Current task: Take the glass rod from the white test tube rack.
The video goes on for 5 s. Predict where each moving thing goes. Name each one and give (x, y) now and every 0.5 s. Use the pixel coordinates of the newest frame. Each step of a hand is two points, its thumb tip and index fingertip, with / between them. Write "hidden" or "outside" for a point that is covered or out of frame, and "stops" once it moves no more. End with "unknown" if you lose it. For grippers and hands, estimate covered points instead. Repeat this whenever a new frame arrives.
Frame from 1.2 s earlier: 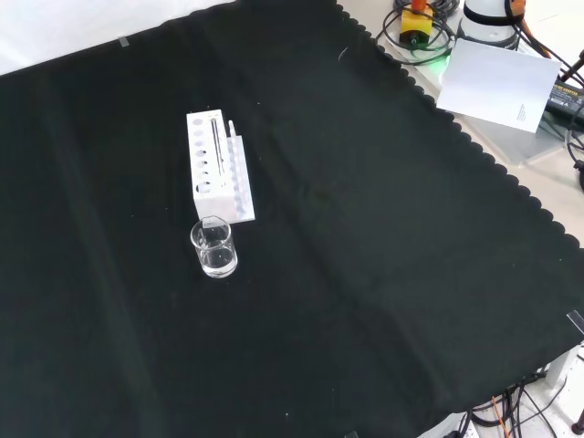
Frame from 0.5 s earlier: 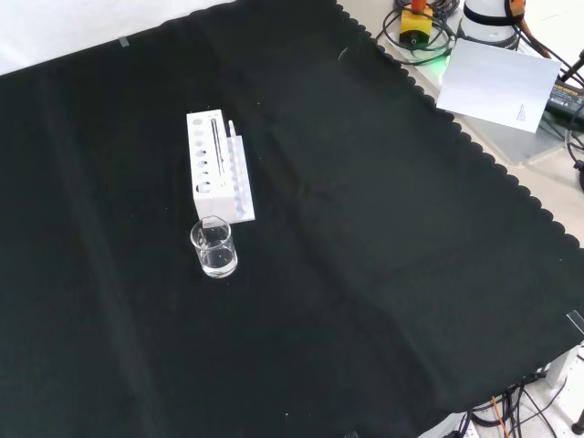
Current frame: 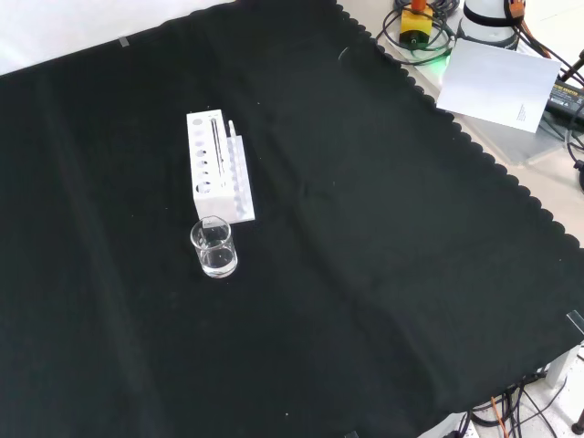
white five-fingered robot hand: outside outside outside (279, 8)/(203, 0) (270, 28)/(195, 16) (256, 50)/(184, 36) (245, 65)/(176, 55) (241, 80)/(176, 77) (237, 97)/(177, 98) (238, 113)/(182, 118) (235, 122)/(187, 128)

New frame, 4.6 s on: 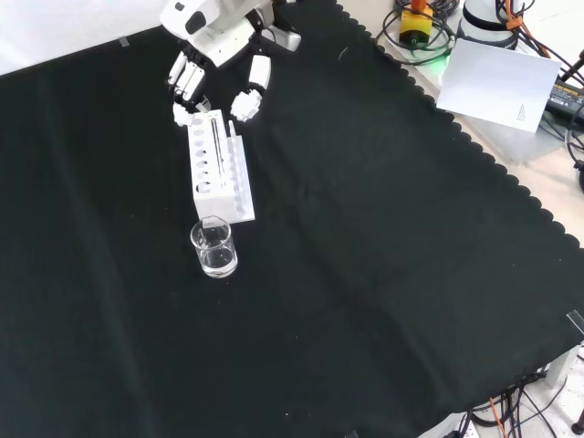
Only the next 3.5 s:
glass rod: (219, 160) (219, 160) (219, 160) (218, 160) (220, 160) (222, 160) (223, 151) (220, 129)
white five-fingered robot hand: (238, 116)/(183, 121) (234, 123)/(187, 129) (229, 128)/(191, 134) (225, 130)/(192, 137) (225, 131)/(198, 138) (226, 133)/(206, 138) (227, 125)/(211, 128) (226, 101)/(211, 102)

